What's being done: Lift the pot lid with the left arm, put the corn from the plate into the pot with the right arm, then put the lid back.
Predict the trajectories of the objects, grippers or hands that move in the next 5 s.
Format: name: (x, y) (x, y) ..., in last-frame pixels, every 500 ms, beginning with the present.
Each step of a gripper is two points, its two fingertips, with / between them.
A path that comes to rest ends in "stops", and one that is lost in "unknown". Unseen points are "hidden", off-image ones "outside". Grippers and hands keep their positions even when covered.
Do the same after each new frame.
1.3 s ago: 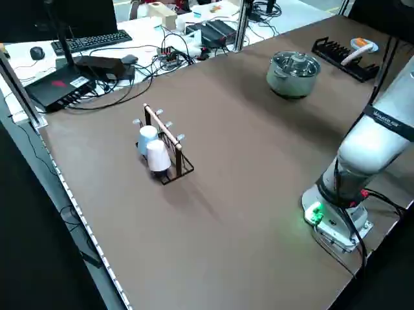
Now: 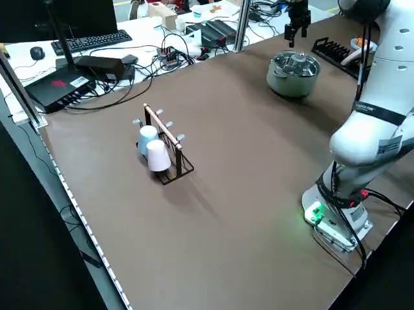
glass pot lid: (296, 63) (296, 63) (296, 63) (296, 62) (295, 61) (295, 60) (283, 69) (268, 81) (253, 93) (252, 96) (253, 98)
orange corn cob: (363, 44) (363, 44) (363, 44) (363, 44) hidden hidden hidden hidden (339, 29) (324, 41) (308, 56)
left gripper: (291, 47)/(304, 37) (293, 52)/(302, 44) (295, 56)/(301, 50) (296, 60)/(299, 55) (296, 57)/(299, 53) (296, 55)/(298, 51) (282, 64)/(286, 61) (265, 75)/(271, 73) (249, 87)/(256, 85) (247, 90)/(255, 88) (248, 91)/(256, 90)
right gripper: outside outside outside (358, 46)/(366, 39) (361, 42)/(367, 36) (364, 38)/(368, 32) (357, 36)/(361, 30) (347, 34)/(351, 28) (338, 33)/(342, 27) (322, 45)/(326, 39) (305, 59)/(309, 53)

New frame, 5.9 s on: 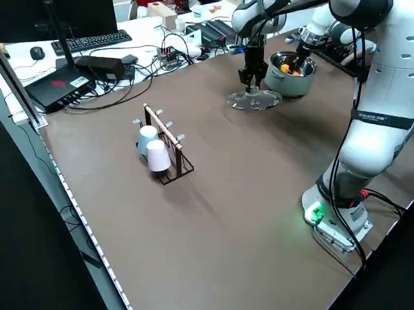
glass pot lid: (254, 99) (260, 85) (266, 71) (275, 60) (286, 55) (294, 59) (296, 60) (297, 61) (296, 62) stops
left gripper: (249, 92)/(257, 91) (256, 78)/(264, 77) (263, 64)/(270, 62) (273, 54)/(278, 51) (286, 51)/(289, 48) (294, 54)/(297, 51) stops
right gripper: (291, 74)/(296, 68) (299, 60)/(305, 55) (306, 47)/(314, 42) (311, 38)/(320, 34) outside outside outside outside outside outside outside

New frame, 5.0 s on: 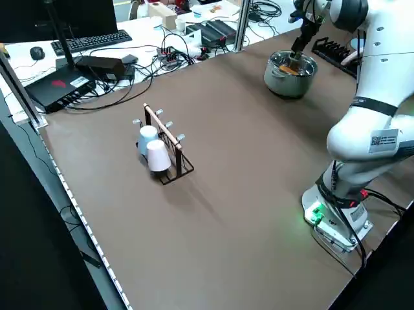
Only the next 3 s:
left gripper: (294, 57)/(297, 54) (280, 44)/(287, 36) (271, 40)/(282, 35) (261, 37)/(277, 34) (254, 30)/(273, 30) (250, 22)/(270, 21) (247, 17)/(268, 16)

